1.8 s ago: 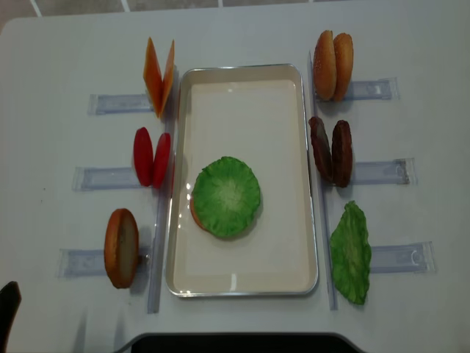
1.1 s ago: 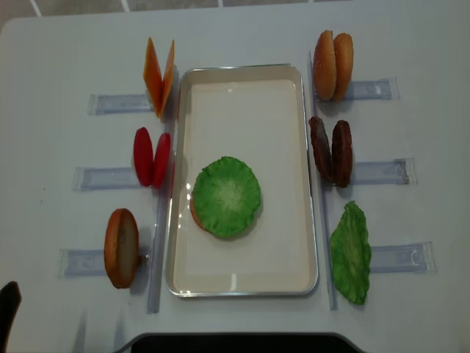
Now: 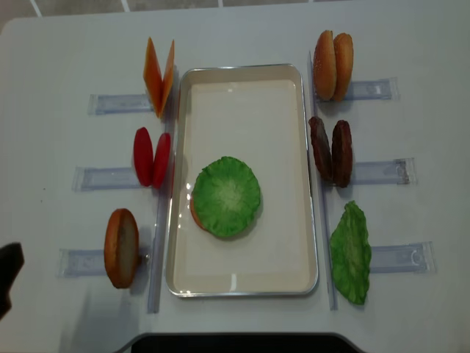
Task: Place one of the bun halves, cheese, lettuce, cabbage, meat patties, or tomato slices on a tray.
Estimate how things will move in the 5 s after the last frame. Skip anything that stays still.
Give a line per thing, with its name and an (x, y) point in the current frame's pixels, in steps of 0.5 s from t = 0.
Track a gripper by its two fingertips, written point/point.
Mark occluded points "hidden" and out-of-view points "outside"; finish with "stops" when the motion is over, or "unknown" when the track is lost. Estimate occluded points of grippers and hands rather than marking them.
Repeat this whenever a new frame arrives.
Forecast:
red tomato slice: (162, 160) (162, 160) (162, 160) (162, 160) (162, 160) (162, 160) (157, 160) (171, 138) (198, 157) (216, 176) (214, 178)
black robot gripper: (0, 250)/(20, 243) (28, 162)/(64, 154) (60, 114)/(96, 107) (88, 129)/(122, 124) (116, 144)/(148, 140) (144, 158)/(174, 157) (152, 162)/(163, 163) (165, 143)/(174, 142) (190, 162)/(199, 160) (208, 181)/(216, 178) (206, 183)/(214, 180)

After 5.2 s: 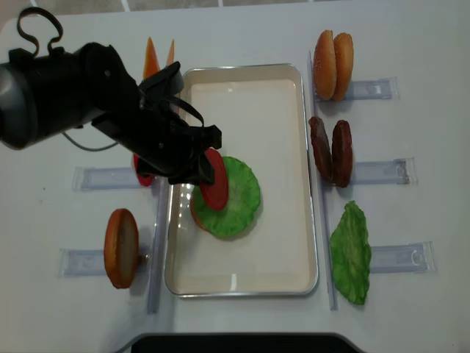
red tomato slice: (213, 179) (215, 177) (221, 177) (225, 174) (227, 168) (229, 166) (232, 164) (240, 166) (240, 173) (236, 179) (233, 184)
round green lettuce leaf: (226, 196) (228, 196) (233, 194) (238, 192) stops
brown bun half: (222, 204) (223, 203) (228, 200) (233, 199) (234, 199) (234, 199) (234, 199) (235, 199) (235, 199) (235, 199) hidden
black robot gripper: (206, 184)/(214, 181) (208, 183)/(216, 180) (214, 184)/(221, 179) (218, 181)/(225, 176) (220, 175)/(226, 170) (221, 173)/(228, 167) (225, 172)/(232, 166) (233, 173)/(239, 168) (233, 180)/(239, 174) (231, 185)/(237, 179) (219, 186)/(233, 180)

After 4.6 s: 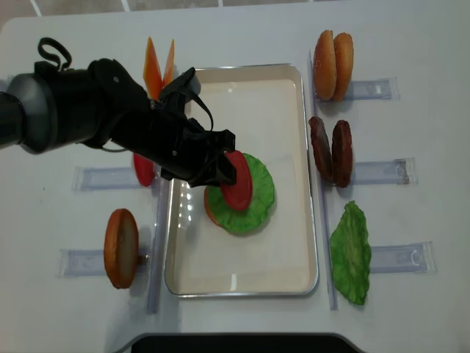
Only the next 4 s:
red tomato slice: (235, 180) (232, 186) (228, 191) (225, 197) stops
black robot gripper: (230, 186)/(236, 180) (215, 186)/(231, 180) (200, 186)/(226, 180) (186, 185)/(221, 180) (125, 128)/(167, 126) (53, 97)/(98, 97) (23, 182)/(55, 179) (0, 259)/(23, 254) (0, 279)/(26, 273)

